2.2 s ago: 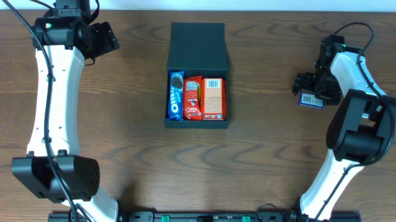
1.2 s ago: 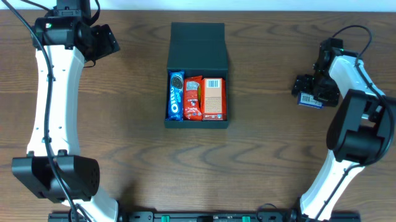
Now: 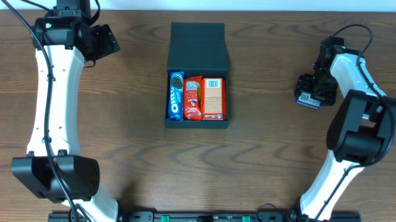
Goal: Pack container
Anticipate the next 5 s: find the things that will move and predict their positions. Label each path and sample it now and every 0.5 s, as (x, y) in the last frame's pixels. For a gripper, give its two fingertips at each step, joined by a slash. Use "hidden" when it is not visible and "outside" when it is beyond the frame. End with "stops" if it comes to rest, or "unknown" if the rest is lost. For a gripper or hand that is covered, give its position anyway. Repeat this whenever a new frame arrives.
small blue packet with barcode: (309, 99) (281, 74) (228, 73) (203, 78) (198, 81) stops
dark green box with hinged lid: (197, 76) (197, 76) (197, 76) (197, 76) (197, 76) (197, 76) (197, 76) (197, 76) (197, 75) (197, 72) (198, 67)
robot's left gripper: (81, 55)/(110, 42) (81, 55)/(110, 42) (81, 55)/(111, 43) (81, 59)/(111, 47) (81, 60)/(111, 49) (81, 60)/(112, 48) (138, 39)/(138, 38) (169, 54)/(169, 53) (171, 55)/(172, 55) (171, 51)/(171, 51) (172, 39)/(172, 38)
robot's right gripper: (298, 97)/(319, 103) (276, 71)/(298, 74) (213, 74)/(235, 69) (190, 79)/(212, 76) (187, 82)/(209, 81) (184, 80)/(213, 78) (256, 31)/(256, 31) (244, 54)/(244, 54) (225, 61)/(225, 61) (222, 57)/(222, 57) (223, 47)/(223, 47)

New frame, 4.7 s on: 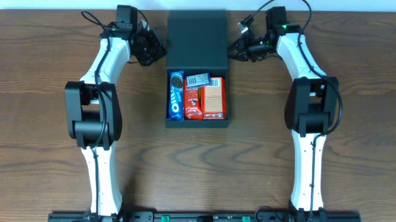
dark green box with hinged lid: (197, 69) (198, 65) (198, 61) (197, 88) (197, 101) stops
robot's left gripper: (171, 48)/(171, 48) (172, 38)/(172, 38) (166, 28)/(166, 28) (167, 53)/(167, 53) (168, 55)/(169, 55) (197, 83)/(197, 83) (200, 105)/(200, 106) stops
robot's right gripper: (223, 53)/(223, 53) (223, 47)/(223, 47) (228, 34)/(228, 34) (224, 61)/(224, 61) (246, 53)/(246, 53) (304, 44)/(304, 44) (320, 68)/(320, 68) (308, 80)/(308, 80) (271, 94)/(271, 94) (231, 134)/(231, 134) (217, 141)/(217, 141)

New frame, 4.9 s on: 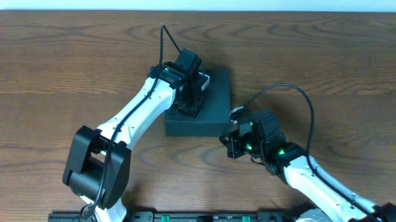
robot's left gripper: (200, 108)/(201, 109) (200, 109)/(200, 109) (199, 111)/(199, 111) (180, 76)/(180, 77) (126, 77)/(160, 82) (125, 79)/(161, 81) (87, 95)/(126, 95) (80, 138)/(111, 131) (90, 146)/(119, 138) stops
robot's right gripper: (220, 140)/(220, 140) (213, 134)/(213, 134) (212, 133)/(212, 133) (263, 97)/(263, 97) (260, 99)/(289, 90) (257, 116)/(285, 110) (257, 120)/(285, 114) stops

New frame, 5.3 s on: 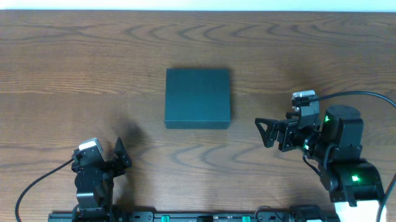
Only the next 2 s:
robot's right gripper: (257, 120)/(285, 114) (267, 138)/(301, 124) (260, 153)/(290, 139) stops

